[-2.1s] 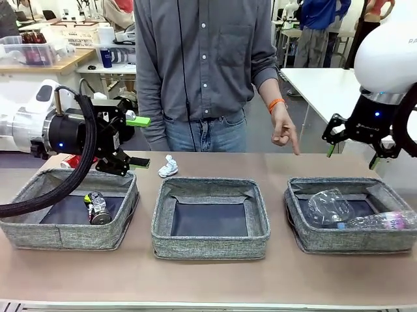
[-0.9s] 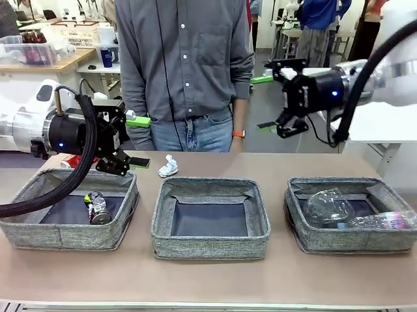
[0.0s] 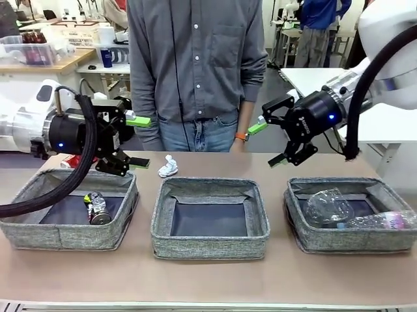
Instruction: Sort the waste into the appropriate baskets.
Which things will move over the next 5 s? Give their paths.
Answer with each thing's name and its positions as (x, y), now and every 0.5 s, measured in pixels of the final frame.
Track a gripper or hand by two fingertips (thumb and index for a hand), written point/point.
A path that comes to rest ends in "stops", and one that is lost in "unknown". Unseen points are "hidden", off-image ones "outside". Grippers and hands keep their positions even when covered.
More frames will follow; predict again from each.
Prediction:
hand on the left: outside outside outside (182, 129)/(180, 138) (182, 130)/(176, 143) (182, 132)/(170, 150) stops
robot's left gripper: (149, 125)/(149, 162) (149, 125)/(149, 162) (149, 125)/(149, 162) (149, 125)/(149, 162) (149, 125)/(149, 162) (149, 125)/(149, 162) (154, 152)/(138, 175) (165, 150)/(138, 153) (168, 152)/(142, 157) (180, 157)/(155, 163) (179, 171)/(155, 175)

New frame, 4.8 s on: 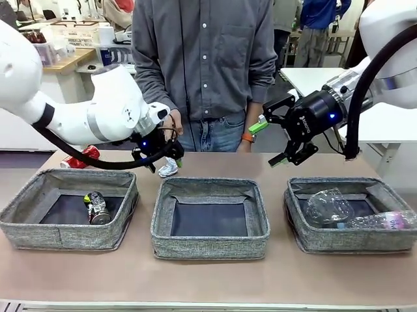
crumpled white paper: (168, 166) (168, 166) (168, 166) (168, 167) (168, 167) (166, 165) (152, 158) (132, 154) (121, 155) (111, 157) (145, 118)
hand on the left: (181, 133)/(169, 150) (182, 133)/(170, 150) (182, 133)/(170, 151) (182, 133)/(170, 150) (182, 132)/(170, 150) (181, 132)/(169, 149) (177, 133)/(168, 147) (171, 138)/(177, 148) outside outside outside
hand on the right: (235, 166)/(238, 176) (235, 166)/(238, 176) (235, 166)/(238, 176) (235, 165)/(238, 176) (234, 165)/(238, 175) (234, 164)/(237, 175) (231, 164)/(235, 174) (226, 162)/(230, 173) (225, 162)/(229, 173) (223, 162)/(227, 173) (229, 164)/(233, 175)
robot's left gripper: (179, 167)/(155, 172) (179, 172)/(155, 174) (178, 170)/(155, 172) (168, 174)/(166, 174) (171, 171)/(163, 172) (167, 170)/(166, 170) (154, 159)/(152, 160) (132, 155)/(130, 155) (102, 147)/(99, 147) (111, 155)/(108, 155) (142, 118)/(138, 119)
robot's right gripper: (269, 164)/(251, 132) (269, 164)/(251, 132) (269, 164)/(251, 132) (269, 164)/(251, 132) (269, 164)/(251, 132) (269, 164)/(251, 132) (269, 164)/(251, 132) (269, 164)/(251, 132) (269, 163)/(250, 132) (269, 164)/(250, 132) (301, 160)/(284, 127)

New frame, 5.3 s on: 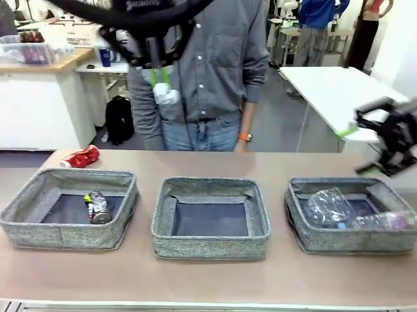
crumpled white paper: (166, 94) (194, 71) (216, 52) (216, 54) (216, 54) (216, 54) (216, 54) (216, 54) (217, 62) (217, 82) (208, 136)
hand on the left: outside outside outside outside outside (182, 152)/(174, 163) (202, 143)/(190, 157) (214, 139)/(201, 157) (216, 142)/(202, 161) stops
robot's left gripper: (168, 89)/(165, 90) (200, 50)/(197, 51) (216, 51)/(213, 51) (216, 52)/(213, 52) (216, 52)/(213, 52) (216, 52)/(213, 52) (216, 52)/(213, 52) (216, 52)/(213, 52) (216, 52)/(213, 52) (216, 66)/(213, 67) (210, 148)/(207, 149)
robot's right gripper: (359, 174)/(341, 139) (373, 183)/(354, 147) stops

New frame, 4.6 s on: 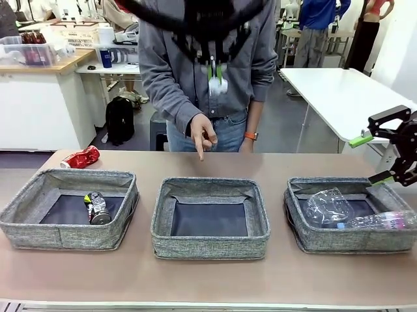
crumpled white paper: (218, 86) (206, 148) (203, 196) (208, 194) (195, 229) stops
hand on the left: (216, 142)/(202, 161) (215, 142)/(202, 161) (215, 143)/(202, 161) outside outside outside (176, 131)/(167, 142) outside outside outside outside
hand on the right: (237, 164)/(241, 174) (237, 164)/(241, 175) (237, 164)/(241, 175) (237, 164)/(241, 175) (237, 164)/(241, 175) (234, 164)/(238, 175) (231, 164)/(235, 174) (226, 164)/(230, 175) (222, 165)/(226, 175) (224, 166)/(228, 176) (229, 167)/(233, 177)
robot's left gripper: (218, 78)/(215, 79) (206, 162)/(204, 162) (202, 193)/(200, 193) (213, 192)/(201, 192) (226, 186)/(189, 188) (229, 185)/(192, 187) (247, 146)/(210, 161) (198, 86)/(179, 123) (107, 79)/(122, 127) (108, 89)/(120, 137) (106, 85)/(119, 133)

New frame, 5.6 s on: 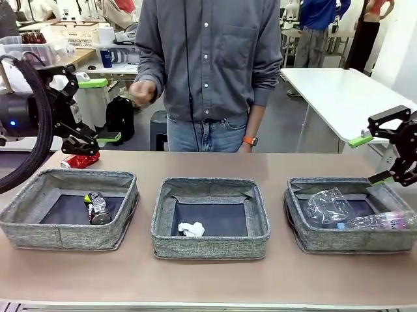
hand on the left: (132, 91)/(137, 102) (125, 126)/(111, 127) (124, 133)/(103, 135) (123, 134)/(102, 139) (122, 135)/(100, 140) (121, 136)/(100, 141) (122, 136)/(101, 142) (124, 136)/(102, 142) stops
robot's left gripper: (106, 86)/(119, 134) (106, 86)/(119, 134) (107, 87)/(119, 135) (105, 114)/(95, 142) (72, 140)/(44, 150) (78, 137)/(51, 148) (82, 147)/(57, 150) (90, 155)/(69, 154) (97, 163)/(78, 162) (100, 165)/(80, 163) (92, 167)/(89, 167)

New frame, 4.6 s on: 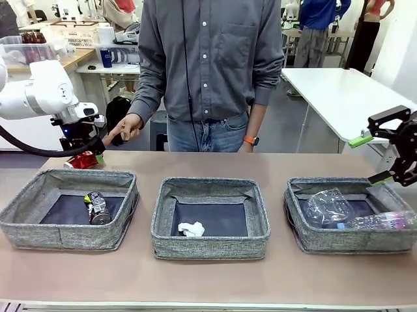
crushed red soda can: (83, 159) (85, 160) (86, 160) (72, 151) (45, 102) (38, 90) (37, 89) (81, 84) (136, 79) (174, 65) (187, 39)
hand on the left: (126, 138)/(104, 144) (126, 138)/(104, 144) (126, 138)/(104, 144) (125, 138)/(105, 144) (150, 161)/(140, 170) outside outside outside outside outside outside
hand on the right: (236, 167)/(240, 177) (235, 167)/(239, 177) (235, 167)/(239, 177) (233, 166)/(237, 177) (221, 165)/(225, 175) (220, 165)/(224, 175) (223, 166)/(227, 176) (230, 166)/(234, 177) (239, 167)/(243, 178) (243, 168)/(247, 178) (242, 167)/(246, 177)
robot's left gripper: (99, 165)/(81, 164) (96, 167)/(84, 166) (93, 167)/(86, 166) (81, 159)/(73, 158) (60, 110)/(50, 111) (47, 95)/(35, 98) (52, 97)/(39, 100) (88, 79)/(70, 80) (174, 86)/(157, 88) (178, 72)/(161, 73) (198, 54)/(181, 57)

